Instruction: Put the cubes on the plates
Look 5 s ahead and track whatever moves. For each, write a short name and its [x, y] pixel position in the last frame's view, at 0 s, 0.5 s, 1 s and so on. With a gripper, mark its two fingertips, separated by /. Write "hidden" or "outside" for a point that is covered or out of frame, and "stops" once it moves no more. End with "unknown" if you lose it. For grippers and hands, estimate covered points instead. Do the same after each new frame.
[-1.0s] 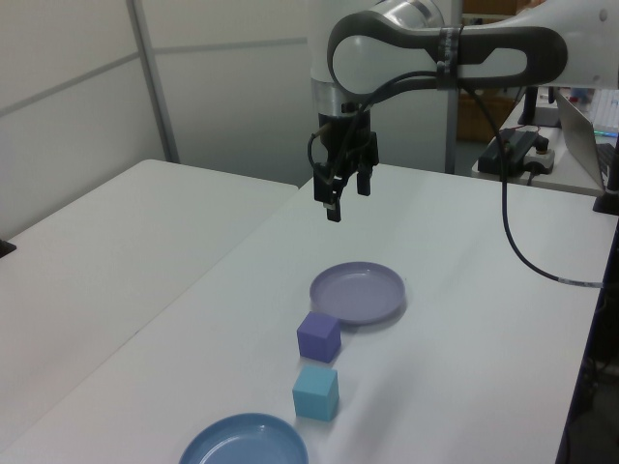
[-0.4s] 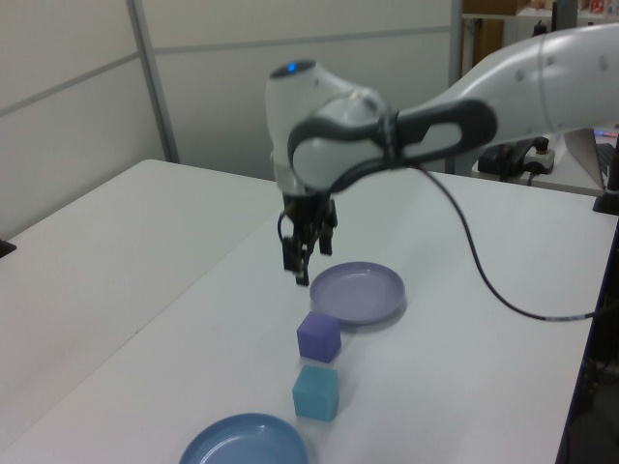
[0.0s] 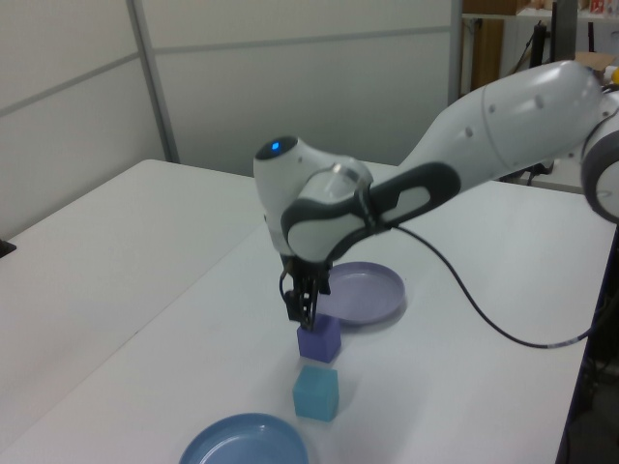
purple cube: [319, 337] [319, 337] [315, 339] [337, 293] [350, 280] [350, 284] [350, 284] hidden hidden [350, 284] [350, 284]
light blue cube: [316, 393] [316, 393] [316, 393] [316, 393] [316, 393] [316, 393] [316, 393] [316, 393] [314, 390] [287, 370] [267, 425]
gripper: [326, 295]/[309, 327] [327, 306]/[312, 339] [327, 327]/[317, 349] [343, 272]/[330, 290] [363, 271]/[349, 288] [356, 261]/[332, 285] [335, 312]/[315, 342] [329, 359]/[314, 397] [327, 379]/[317, 407] [301, 338]/[288, 360] [285, 422]/[271, 453]

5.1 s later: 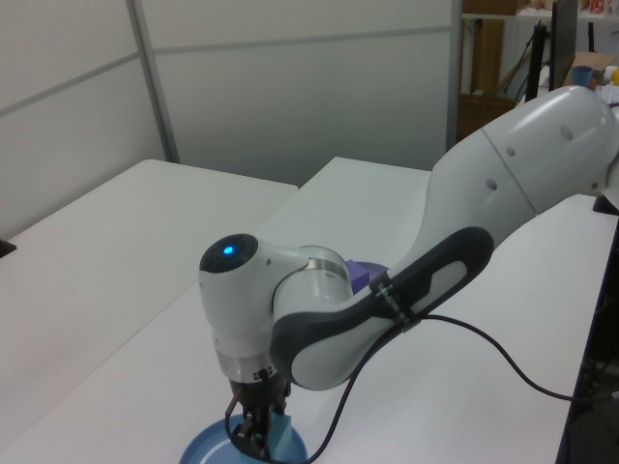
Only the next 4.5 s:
gripper: [279, 426]/[265, 456] [268, 407]/[242, 453] [312, 295]/[277, 332] [362, 214]/[330, 237] [362, 236]/[332, 262] [364, 225]/[335, 250] [370, 217]/[340, 241] stops

